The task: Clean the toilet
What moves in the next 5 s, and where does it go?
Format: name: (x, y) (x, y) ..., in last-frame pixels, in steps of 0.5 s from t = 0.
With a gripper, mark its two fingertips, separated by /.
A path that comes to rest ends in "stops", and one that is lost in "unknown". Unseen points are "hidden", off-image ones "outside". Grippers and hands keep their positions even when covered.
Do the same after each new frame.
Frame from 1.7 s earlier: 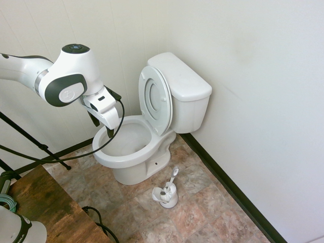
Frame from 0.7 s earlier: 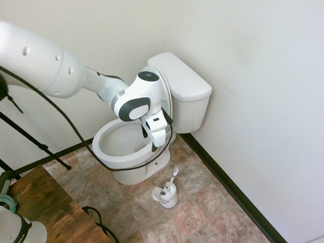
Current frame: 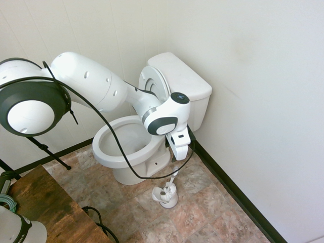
white toilet brush: (169, 187) (169, 187) (169, 187) (169, 187) (169, 187) (169, 186) (168, 186) (167, 188) (165, 188) (161, 183) (149, 164)
robot gripper: (167, 147)/(173, 162) (169, 154)/(173, 169) (170, 159)/(175, 173) (171, 165)/(176, 178) (173, 166)/(177, 177) (174, 168)/(177, 175) (174, 171)/(175, 175) (171, 174)/(173, 178) (166, 174)/(167, 178) (158, 165)/(159, 169) (143, 145)/(144, 148)

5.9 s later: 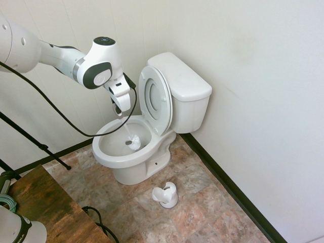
white toilet brush: (129, 132) (128, 132) (137, 130) (132, 132) (125, 136) (125, 143) (133, 142) (138, 134) (138, 130) (133, 127) (139, 124)
robot gripper: (117, 111)/(119, 113) (118, 113)/(120, 115) (127, 112)/(129, 115) (121, 115)/(123, 118) (111, 123)/(113, 126) (111, 132)/(113, 134) (121, 132)/(123, 135) (128, 121)/(130, 123) (129, 115)/(131, 117) (123, 110)/(125, 112) (127, 108)/(129, 110)

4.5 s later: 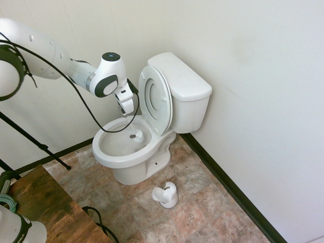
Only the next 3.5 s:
white toilet brush: (133, 127) (138, 123) (153, 135) (165, 158) (165, 173) (164, 179) (166, 181) (169, 183)
robot gripper: (123, 110)/(125, 112) (126, 107)/(128, 110) (141, 119)/(144, 122) (159, 140)/(161, 144) (162, 153)/(163, 156) (163, 159)/(164, 163) (169, 162)/(170, 166) (175, 165)/(176, 169)

